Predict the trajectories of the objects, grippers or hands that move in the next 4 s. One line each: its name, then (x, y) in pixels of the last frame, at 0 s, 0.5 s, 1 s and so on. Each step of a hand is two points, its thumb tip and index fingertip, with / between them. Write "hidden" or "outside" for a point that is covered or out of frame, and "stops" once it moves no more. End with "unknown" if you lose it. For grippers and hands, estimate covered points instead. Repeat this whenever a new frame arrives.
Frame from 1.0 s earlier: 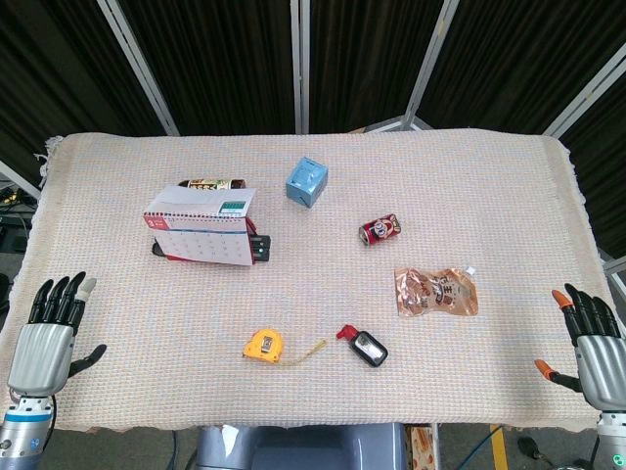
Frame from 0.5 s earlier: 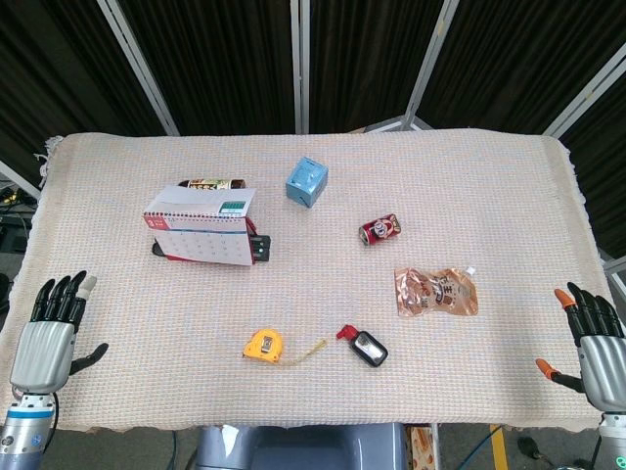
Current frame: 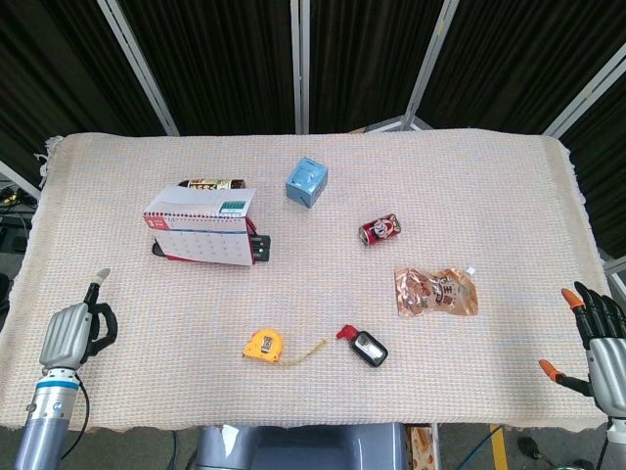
spiral-bound desk calendar: (201, 225) (201, 225) (201, 225) (202, 225) (208, 227) (205, 216) (202, 208) (209, 215) (211, 220)
left robot hand: (102, 305)/(108, 270) (134, 295)/(135, 264) (156, 286)/(155, 257) (167, 281)/(165, 251) (186, 275)/(183, 244) (195, 259)/(196, 219) (191, 258)/(195, 199) (175, 264)/(182, 199) (173, 258)/(177, 190)
right robot hand: (541, 361)/(562, 290) (542, 361)/(564, 290) (544, 360)/(568, 289) (544, 360)/(569, 289) (546, 360)/(571, 289) (549, 360)/(576, 288) (553, 359)/(583, 286) (551, 358)/(579, 285) (549, 357)/(576, 285)

